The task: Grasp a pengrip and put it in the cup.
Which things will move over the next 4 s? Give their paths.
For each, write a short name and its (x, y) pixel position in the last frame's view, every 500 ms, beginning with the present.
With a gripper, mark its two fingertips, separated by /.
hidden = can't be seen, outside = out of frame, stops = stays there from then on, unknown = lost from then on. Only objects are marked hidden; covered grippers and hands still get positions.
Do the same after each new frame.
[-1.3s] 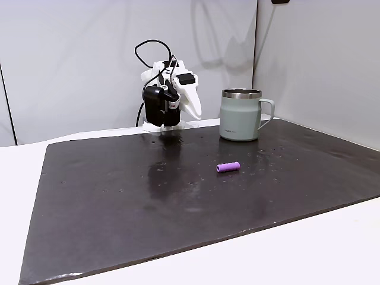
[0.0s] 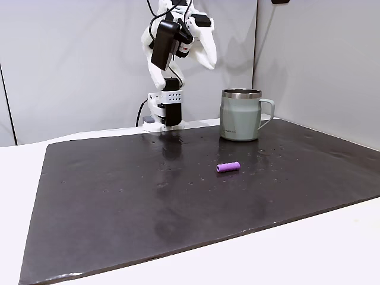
purple pen grip: (228, 167) (228, 167) (228, 167) (228, 167) (226, 139) (223, 93) (233, 61) (245, 63) (239, 74)
white robot gripper: (214, 65)/(212, 69) (227, 81)/(219, 88) (231, 123)/(221, 123) (233, 161)/(223, 154) (230, 143)/(221, 137) (225, 94)/(218, 91) (234, 62)/(229, 60) (248, 63)/(242, 63) (243, 73)/(235, 74)

